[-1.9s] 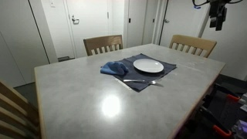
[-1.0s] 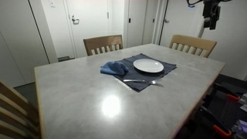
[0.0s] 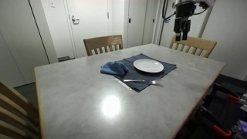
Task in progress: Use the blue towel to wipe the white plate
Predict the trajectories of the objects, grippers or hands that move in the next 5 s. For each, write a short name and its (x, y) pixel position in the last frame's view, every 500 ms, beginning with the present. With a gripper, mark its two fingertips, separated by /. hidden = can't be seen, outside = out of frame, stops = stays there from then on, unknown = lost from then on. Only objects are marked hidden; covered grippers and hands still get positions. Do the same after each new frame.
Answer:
gripper: (184, 40)/(179, 41) (181, 39)/(175, 41) (169, 38)/(161, 39) (157, 38)/(148, 40) (145, 41)/(136, 43) (135, 43)/(126, 45) (128, 46)/(119, 49) (124, 53)/(116, 56) (123, 59)/(117, 63) (123, 62)/(118, 67) (123, 63)/(118, 68)

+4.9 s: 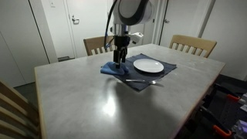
blue towel: (115, 68) (115, 68) (115, 68) (115, 68) (115, 68) (115, 68) (115, 68) (115, 65) (122, 62) (129, 58) (136, 54)
gripper: (123, 63)/(118, 68) (123, 62)/(118, 68) (124, 61)/(118, 67) (123, 62)/(118, 67) (124, 66)/(118, 72) (123, 70)/(119, 74) (122, 71)/(121, 72) (122, 68)/(122, 69) (127, 63)/(126, 63) (136, 58)/(135, 59) (143, 55)/(142, 55)

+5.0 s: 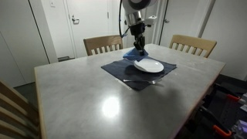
blue towel: (136, 54) (144, 58) (147, 64) (147, 65) (147, 66) (146, 67) (141, 64) (139, 62) (143, 62) (146, 63) (150, 64)
gripper: (143, 55)/(142, 55) (151, 57)/(151, 58) (155, 62)/(155, 63) (157, 65)/(156, 65) (153, 70)/(153, 71) (153, 70)/(152, 71) (148, 68)/(147, 68) (145, 67)/(145, 67) (148, 65)/(148, 65) (151, 64)/(151, 65) (158, 65)/(157, 66)

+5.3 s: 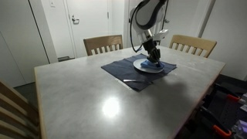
blue towel: (152, 64) (148, 67) (146, 67) (140, 63) (142, 62) (144, 62) (146, 62) (147, 64) (147, 65) (144, 66) (140, 63)
gripper: (159, 66)/(159, 67) (155, 69)/(154, 70) (153, 69)/(152, 70) (146, 66)/(146, 66) (145, 64)/(144, 65) (151, 64)/(150, 64) (154, 63)/(153, 64) (157, 63)/(156, 63) (155, 67)/(154, 67) (150, 68)/(150, 69) (145, 67)/(144, 67)

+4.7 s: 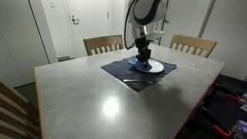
blue towel: (140, 64) (140, 63) (146, 63) (146, 65) (146, 66) (143, 66) (140, 64) (132, 62) (119, 59) (116, 65) (114, 68)
gripper: (147, 67)/(146, 68) (146, 66)/(145, 66) (152, 66)/(151, 67) (157, 67)/(156, 68) (154, 70)/(153, 70) (149, 70)/(148, 71) (145, 69)/(144, 70) (137, 63)/(136, 64) (124, 63)/(123, 64) (122, 73)/(121, 74) (124, 68)/(120, 71)

